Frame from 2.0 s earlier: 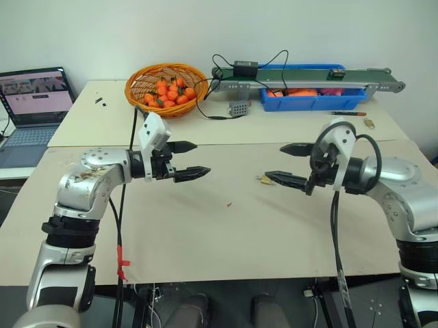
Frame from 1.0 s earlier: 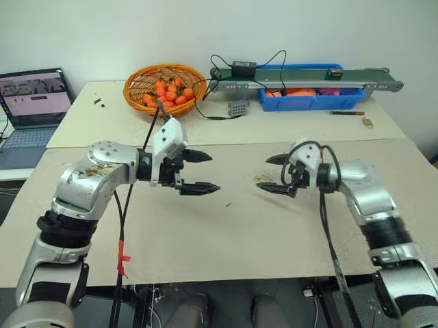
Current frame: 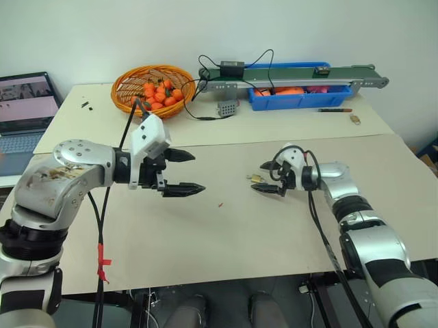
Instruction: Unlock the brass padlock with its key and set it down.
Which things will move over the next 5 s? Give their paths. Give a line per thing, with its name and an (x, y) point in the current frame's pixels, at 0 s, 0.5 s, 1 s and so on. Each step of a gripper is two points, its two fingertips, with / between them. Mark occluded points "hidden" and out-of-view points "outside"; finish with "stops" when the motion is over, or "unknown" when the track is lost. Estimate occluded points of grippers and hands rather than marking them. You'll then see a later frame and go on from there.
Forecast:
brass padlock: (257, 179) (255, 178) (256, 177) (254, 173) (255, 172) (255, 163) (255, 156) (255, 150) (266, 144) (260, 146) (256, 149)
small silver key: (248, 177) (246, 177) (247, 177) (242, 170) (242, 169) (242, 160) (242, 153) (242, 147) (251, 141) (245, 142) (242, 146)
left gripper: (196, 158)/(206, 188) (194, 157)/(205, 187) (194, 151)/(207, 177) (195, 159)/(210, 165) (217, 168)/(224, 168) (224, 159)/(231, 158) (230, 151)/(238, 149) (235, 144)/(243, 141) (234, 141)/(242, 138) (235, 143)/(242, 140) (242, 145)/(247, 141)
right gripper: (259, 167)/(250, 186) (253, 174)/(248, 182) (253, 172)/(250, 181) (249, 166)/(246, 179) (249, 165)/(246, 178) (249, 156)/(246, 170) (250, 149)/(246, 164) (250, 143)/(246, 159) (260, 137)/(255, 152) (254, 138)/(250, 154) (250, 141)/(246, 157)

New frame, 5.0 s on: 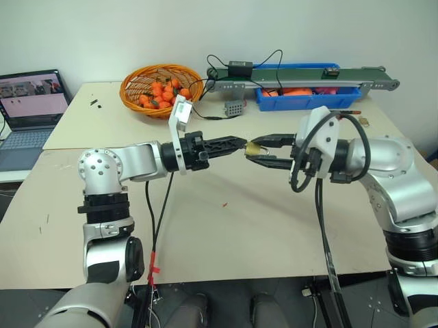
left gripper: (242, 145)/(247, 141) (244, 144)/(248, 141) (243, 141)/(248, 138) (240, 139)/(244, 135) (240, 143)/(243, 141) (241, 144)/(243, 144) (241, 146)/(245, 147) (242, 148)/(250, 145) (243, 150)/(254, 140) (248, 151)/(263, 138) (251, 149)/(263, 138)

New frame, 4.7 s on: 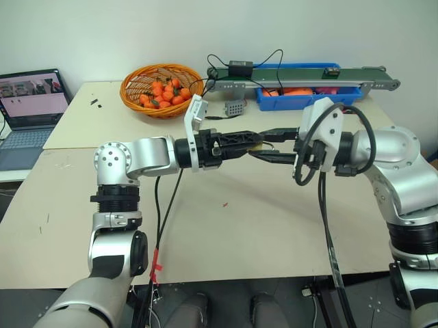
brass padlock: (259, 145) (258, 146) (258, 147) (252, 146) (249, 147) (253, 147) (256, 148) stops
small silver key: (244, 142) (243, 143) (242, 144) (237, 143) (234, 144) (238, 145) (241, 146) (243, 146) stops
left gripper: (250, 150)/(265, 137) (252, 148)/(262, 139) (255, 145)/(260, 141) (250, 144)/(253, 140) (246, 145)/(250, 141) (250, 146)/(253, 142) (253, 147)/(257, 144) (255, 148)/(258, 144) stops
right gripper: (255, 136)/(248, 153) (255, 134)/(248, 158) (256, 132)/(247, 163) (268, 147)/(263, 167) (277, 161)/(276, 163) (271, 156)/(270, 158) (265, 152)/(264, 154) (265, 152)/(264, 154) (271, 158)/(270, 160) (272, 156)/(272, 158) (269, 149)/(268, 151)

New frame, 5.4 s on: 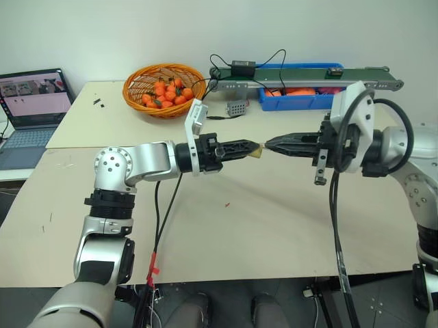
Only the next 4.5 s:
brass padlock: (259, 150) (259, 146) (259, 142) (258, 143) (256, 146) (244, 163) (237, 191) (239, 197) stops
small silver key: (245, 148) (245, 144) (245, 141) (245, 142) (243, 145) (233, 162) (228, 191) (230, 198) stops
left gripper: (257, 149)/(260, 146) (257, 145)/(260, 142) (257, 142)/(260, 138) (257, 142)/(260, 138) (254, 145)/(258, 141) (243, 162)/(245, 159) (238, 190)/(240, 187) (234, 195)/(238, 191) (203, 181)/(209, 183) (209, 158)/(214, 187)
right gripper: (266, 143)/(265, 146) (264, 145)/(264, 147) (264, 141)/(264, 143) (265, 135)/(264, 137) (272, 132)/(271, 134) (288, 124)/(288, 127) (282, 123)/(282, 125) (286, 122)/(285, 125) (286, 134)/(285, 137) (289, 176)/(289, 179)

